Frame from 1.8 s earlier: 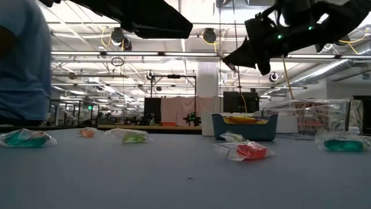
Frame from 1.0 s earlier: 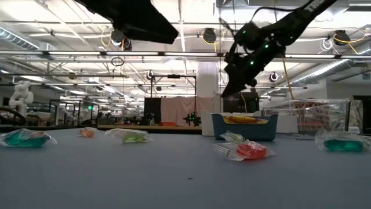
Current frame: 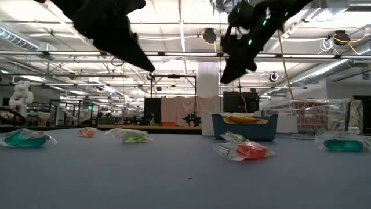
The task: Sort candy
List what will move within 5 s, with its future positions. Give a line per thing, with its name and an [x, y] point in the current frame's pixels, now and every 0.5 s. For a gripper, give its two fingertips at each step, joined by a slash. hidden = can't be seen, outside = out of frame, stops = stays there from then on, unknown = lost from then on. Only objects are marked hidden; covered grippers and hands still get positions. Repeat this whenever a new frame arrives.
lime green wrapped candy: [133, 136] [133, 136] [133, 136] [133, 136] [142, 131] [145, 108] [143, 89] [146, 89] [143, 92] [228, 58] [274, 69]
robot's left gripper: [154, 69]/[151, 68] [134, 93]/[133, 92] [129, 111]/[131, 112] [130, 131]/[135, 137] [135, 138]/[136, 141] [144, 100]/[144, 100] [146, 93]/[145, 92] [147, 91]/[146, 90] [144, 80]/[137, 73] [105, 92]/[103, 96] [89, 108]/[88, 115]
robot's right gripper: [220, 83]/[224, 84] [232, 57]/[230, 63] [227, 51]/[223, 56] [218, 53]/[215, 58] [218, 53]/[216, 59] [180, 78]/[181, 78] [144, 90]/[154, 81] [149, 95]/[154, 89] [150, 97]/[152, 95] [244, 53]/[243, 52] [277, 71]/[278, 70]

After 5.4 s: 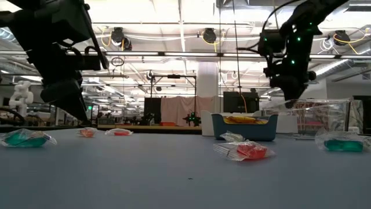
lime green wrapped candy: [289, 105] [294, 109] [299, 119] [304, 134] stops
robot's left gripper: [86, 111]/[85, 120] [81, 117]/[78, 126] [74, 125]/[68, 133] [81, 118]/[73, 125] [89, 120]/[88, 124] [93, 120]/[91, 117] [93, 122]/[83, 126] [97, 129]/[86, 134] [103, 110]/[93, 114] [96, 127]/[84, 130] [95, 126]/[86, 129]
robot's right gripper: [288, 108]/[290, 107] [295, 110]/[297, 109] [302, 108]/[304, 107] [296, 88]/[303, 89] [268, 33]/[267, 44] [261, 20]/[256, 35] [248, 25]/[240, 39] [254, 21]/[243, 36] [259, 15]/[247, 33] [264, 20]/[250, 36] [264, 19]/[250, 36]

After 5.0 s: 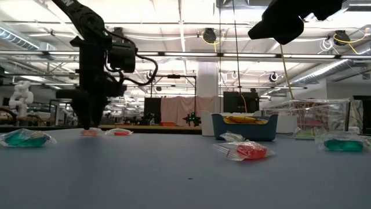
orange wrapped candy: [90, 132] [90, 132] [89, 130] [87, 127] [90, 119] [120, 92] [159, 28] [172, 12] [174, 11] [175, 11] [203, 18]
robot's left gripper: [95, 126]/[86, 129] [99, 120]/[95, 124] [93, 129]/[88, 132] [91, 132]/[88, 133] [97, 120]/[96, 120] [127, 93]/[126, 92] [170, 19]/[169, 16] [178, 5]/[177, 2] [180, 7]/[178, 4] [180, 9]/[178, 6] [179, 28]/[175, 18]
robot's right gripper: [264, 19]/[250, 36] [265, 20]/[251, 36] [265, 20]/[251, 37] [264, 20]/[250, 36] [261, 26]/[247, 41] [198, 28]/[199, 40] [168, 44]/[175, 53] [162, 26]/[170, 38] [163, 25]/[170, 37] [165, 28]/[168, 32] [168, 37]/[170, 40]

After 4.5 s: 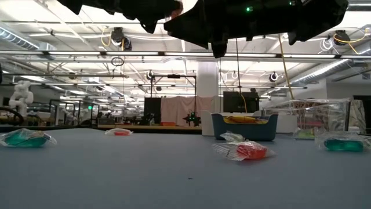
orange wrapped candy: [175, 11] [203, 18] [231, 24] [281, 60] [292, 82] [296, 95] [298, 110] [291, 129] [290, 133] stops
robot's left gripper: [180, 9]/[178, 6] [179, 28]/[175, 18] [151, 62]/[155, 63] [132, 84]/[137, 90] [129, 101]/[133, 108] [128, 106]/[131, 112] [119, 119]/[121, 124] [121, 123]/[121, 128] [122, 123]/[122, 127] [119, 128]/[118, 130] [117, 135]/[117, 137]
robot's right gripper: [165, 28]/[168, 32] [168, 37]/[170, 40] [228, 39]/[229, 42] [284, 69]/[287, 69] [299, 91]/[301, 90] [304, 103]/[307, 102] [305, 111]/[308, 110] [306, 110]/[313, 106] [290, 77]/[298, 80] [267, 43]/[270, 53] [254, 36]/[254, 46]

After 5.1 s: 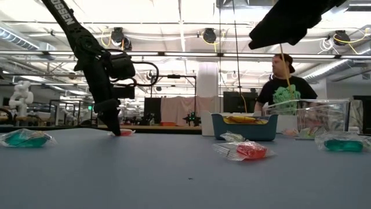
red wrapped candy: [123, 133] [128, 129] [145, 99] [163, 56] [155, 49] [154, 49] [149, 53] [161, 40] [176, 23] hidden hidden
robot's left gripper: [118, 136]/[117, 137] [124, 131]/[124, 131] [140, 101]/[139, 101] [159, 61]/[156, 59] [151, 56]/[147, 54] [152, 55]/[148, 53] [151, 57]/[147, 55] [154, 57]/[142, 48] [157, 41]/[144, 27] stops
robot's right gripper: [251, 38]/[250, 47] [213, 42]/[216, 49] [188, 71]/[195, 73] [181, 53]/[187, 51] [170, 39]/[171, 30] [161, 49]/[159, 40] [145, 49]/[145, 42] [148, 54]/[148, 52] [167, 19]/[169, 20] outside outside

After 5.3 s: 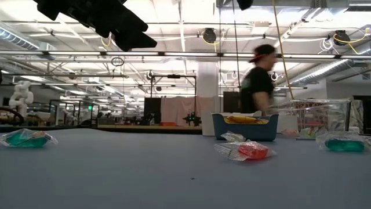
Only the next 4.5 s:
red wrapped candy: hidden hidden hidden hidden [270, 51] [297, 96] [316, 127] stops
robot's left gripper: [156, 43]/[146, 28] [151, 36]/[136, 17] [147, 32]/[129, 10] [141, 48]/[125, 31] [123, 74]/[108, 61] [92, 95]/[75, 87] [87, 93]/[68, 87] [57, 113]/[29, 109] [27, 123]/outside [18, 146]/outside
robot's right gripper: outside outside outside [237, 19]/[238, 17] [278, 48]/[279, 48] [293, 95]/[295, 94] [292, 102]/[298, 101] [267, 62]/[273, 66] [249, 30]/[251, 39] [237, 41]/[239, 48]

